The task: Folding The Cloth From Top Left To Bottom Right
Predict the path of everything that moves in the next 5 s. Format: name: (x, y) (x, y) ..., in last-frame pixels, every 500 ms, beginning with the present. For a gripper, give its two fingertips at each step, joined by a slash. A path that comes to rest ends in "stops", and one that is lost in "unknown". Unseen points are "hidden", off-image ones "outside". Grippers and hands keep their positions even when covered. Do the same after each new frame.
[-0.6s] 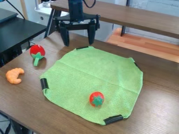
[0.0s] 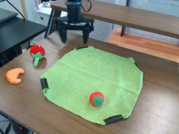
green cloth with black taped corners: (93, 83) (93, 83) (93, 83) (93, 83) (93, 83) (93, 83) (93, 83) (93, 82) (93, 81) (92, 80) (93, 84)
black robot gripper: (64, 43)/(85, 43) (67, 41)/(85, 43) (70, 38)/(84, 42) (72, 35)/(83, 42) (73, 37)/(83, 44) (74, 40)/(83, 47) (78, 44)/(84, 49) (82, 49)/(85, 51) (83, 48)/(85, 50) (83, 46)/(86, 48) (90, 58)/(96, 61)

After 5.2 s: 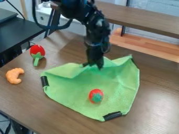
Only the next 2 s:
green cloth with black taped corners: (93, 87) (94, 89) (94, 92) (96, 95) (96, 96)
black robot gripper: (92, 65)/(100, 69) (96, 74)/(106, 81) (101, 88)/(114, 100) (104, 101)/(120, 115) (101, 88)/(123, 109)

